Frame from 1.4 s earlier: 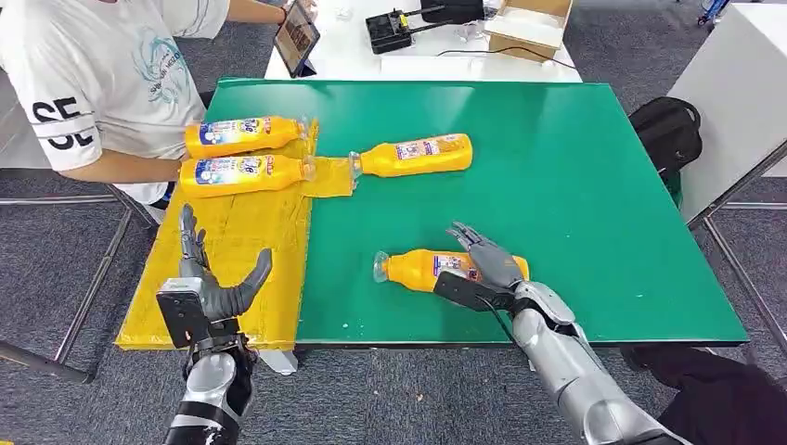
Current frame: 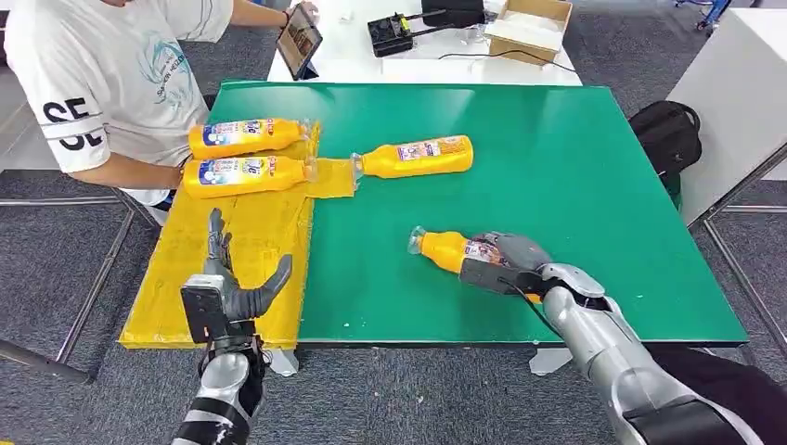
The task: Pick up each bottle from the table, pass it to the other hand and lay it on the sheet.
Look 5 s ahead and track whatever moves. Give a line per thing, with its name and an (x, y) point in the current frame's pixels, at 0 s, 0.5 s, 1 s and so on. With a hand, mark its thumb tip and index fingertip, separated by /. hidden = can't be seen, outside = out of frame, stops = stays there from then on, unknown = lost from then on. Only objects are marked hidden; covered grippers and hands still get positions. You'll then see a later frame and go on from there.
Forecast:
orange detergent bottle: (480, 263) (472, 240) (465, 217) (459, 202) (444, 221) (395, 243) (370, 253) (338, 256) (323, 257) (319, 259) (314, 258)
left robot hand: (288, 256)/(216, 209) (290, 258)/(220, 212) (293, 260)/(223, 214) (303, 264)/(239, 216) (347, 278)/(305, 216) (375, 290)/(338, 222) (383, 290)/(343, 227) (374, 284)/(340, 220) (366, 275)/(335, 215) (362, 274)/(332, 219) (353, 266)/(333, 228)
right robot hand: (469, 274)/(473, 236) (463, 260)/(477, 218) (457, 246)/(480, 199) (452, 238)/(485, 187) (436, 259)/(473, 206) (396, 284)/(423, 226) (379, 302)/(398, 236) (359, 312)/(366, 241) (347, 312)/(350, 243) (341, 314)/(345, 242) (335, 320)/(340, 240)
human hand (person in white shirt) on the left: (192, 159)/(187, 177) (190, 158)/(186, 177) (188, 158)/(184, 176) (187, 157)/(183, 176) (186, 157)/(182, 176) (186, 157)/(182, 176) (186, 157)/(182, 176) (186, 157)/(182, 176) (186, 157)/(182, 176) (186, 157)/(182, 176) (182, 145)/(180, 163)

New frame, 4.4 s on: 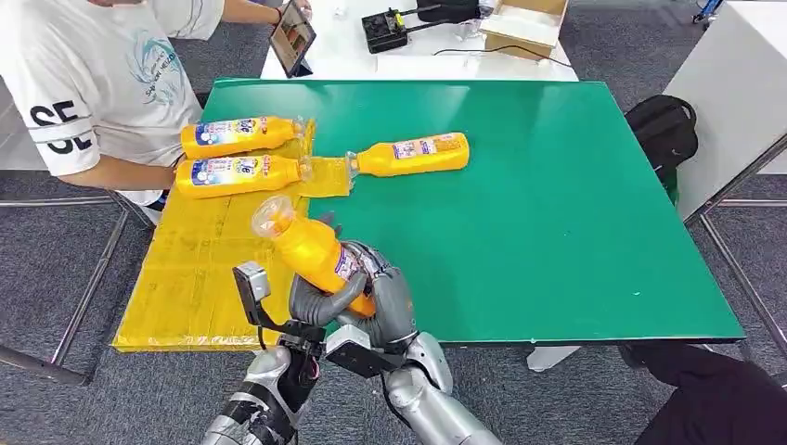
orange detergent bottle: (318, 258) (320, 262) (290, 241) (259, 226) (234, 221) (227, 222) (237, 232) (242, 240) (242, 246) (243, 252) (243, 255)
orange detergent bottle: (412, 156) (412, 156) (412, 156) (412, 156) (428, 200) (449, 272) (447, 280) stops
left robot hand: (363, 274)/(330, 215) (360, 272)/(341, 232) (326, 242)/(305, 212) (291, 220)/(267, 200) (265, 211)/(232, 200) (256, 229)/(231, 196) (258, 254)/(256, 200) (259, 259)/(261, 207) (259, 262)/(257, 210) (259, 264)/(252, 212) (268, 251)/(262, 207)
right robot hand: (342, 313)/(346, 243) (336, 316)/(344, 237) (330, 337)/(321, 253) (314, 351)/(303, 262) (294, 348)/(302, 255) (308, 319)/(346, 226) (331, 294)/(392, 201) stops
human hand (person in white shirt) on the left: (186, 157)/(182, 176) (186, 157)/(182, 176) (168, 95)/(174, 110) (254, 93)/(260, 109) (407, 189)/(404, 212) (413, 253)/(406, 278) (342, 156)/(345, 178) (285, 99)/(296, 118) (261, 110)/(275, 131) (237, 122)/(254, 144) (230, 121)/(248, 144)
human hand (person in black): outside outside outside outside (715, 417)/(702, 429) (686, 405)/(673, 419) (665, 400)/(655, 413) (656, 396)/(648, 410) (657, 393)/(650, 409) (658, 389)/(653, 408) (687, 401)/(678, 419)

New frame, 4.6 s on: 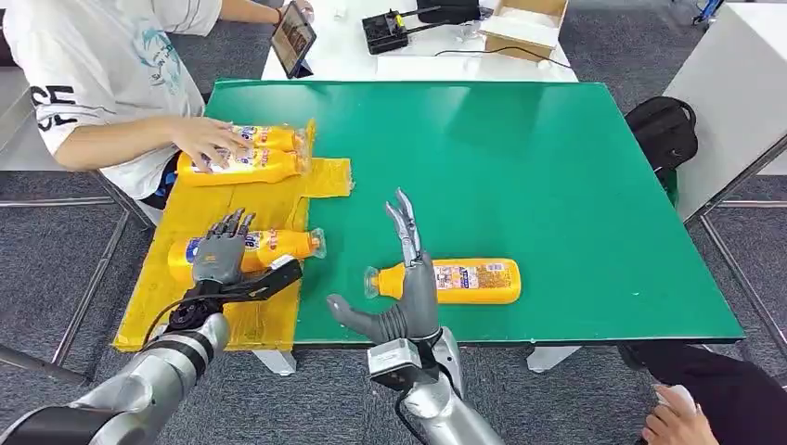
orange detergent bottle: (243, 253) (243, 256) (243, 259) (240, 240) (235, 215) (230, 191) stops
orange detergent bottle: (448, 280) (448, 280) (448, 280) (448, 280) (448, 279) (448, 279) (457, 266) (466, 253) (472, 253) (416, 219) (431, 204)
left robot hand: (259, 264)/(251, 213) (271, 248)/(264, 205) (282, 231)/(278, 198) (260, 228)/(233, 199) (229, 230)/(173, 203) (199, 231)/(113, 207) (219, 228)/(138, 200) (239, 225)/(164, 194) (246, 222)/(171, 192) (257, 230)/(186, 199) (296, 234)/(240, 189)
right robot hand: (330, 299)/(387, 204) (336, 295)/(392, 204) (342, 291)/(396, 203) (370, 289)/(411, 212) (405, 287)/(429, 224) (439, 285)/(446, 236) (456, 279)/(460, 230) (473, 273)/(473, 225) (481, 274)/(480, 230) (429, 259)/(440, 207) (437, 247)/(464, 194)
human hand (person in white shirt) on the left: (232, 124)/(250, 146) (229, 120)/(247, 143) (226, 116)/(245, 141) (212, 129)/(229, 153) (197, 146)/(209, 170) (181, 163)/(189, 187) (191, 119)/(200, 136) (200, 75)/(211, 86) (204, 86)/(214, 90) stops
human hand (person in black): (658, 388)/(653, 408) (694, 404)/(684, 422) (731, 419)/(716, 436) (740, 422)/(725, 439) (742, 422)/(728, 440) (744, 422)/(732, 440) (745, 420)/(735, 437) (745, 419)/(739, 434) (750, 422)/(743, 436) (765, 423)/(761, 438) outside

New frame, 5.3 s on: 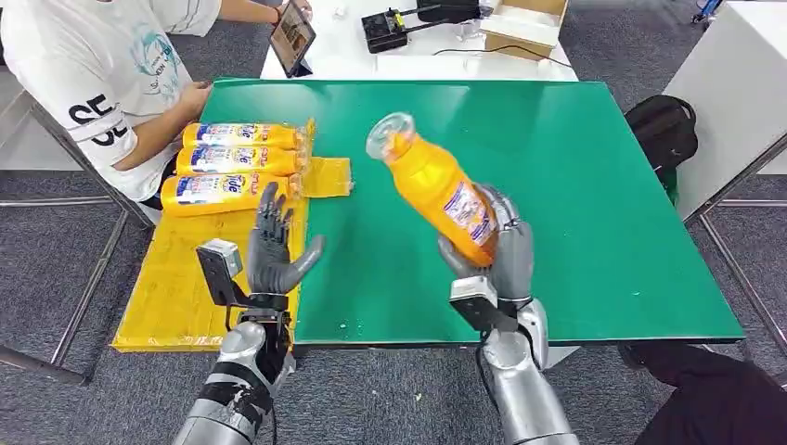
orange detergent bottle: (440, 195) (395, 222) (360, 236) (323, 237) (309, 237) (304, 242) (303, 235) (281, 232) (259, 230) (248, 237) (253, 256)
left robot hand: (320, 237)/(273, 183) (356, 249)/(318, 181) (375, 261)/(348, 183) (367, 261)/(333, 191) (358, 257)/(332, 209) (352, 253)/(326, 211) (346, 250)/(325, 220) (312, 251)/(297, 212) (278, 253)/(270, 204) (260, 262)/(257, 207) (264, 279)/(265, 228)
right robot hand: (441, 240)/(478, 187) (405, 266)/(432, 211) (373, 284)/(395, 225) (350, 294)/(357, 227) (338, 300)/(341, 227) (331, 302)/(334, 222) (309, 306)/(333, 220) (338, 298)/(356, 212) (368, 290)/(380, 203) (385, 286)/(391, 198) (381, 287)/(385, 199)
human hand (person in black): outside outside outside outside outside outside (756, 430)/(745, 443) (715, 419)/(705, 433) (674, 409)/(666, 423) (645, 401)/(639, 417) (634, 400)/(632, 419)

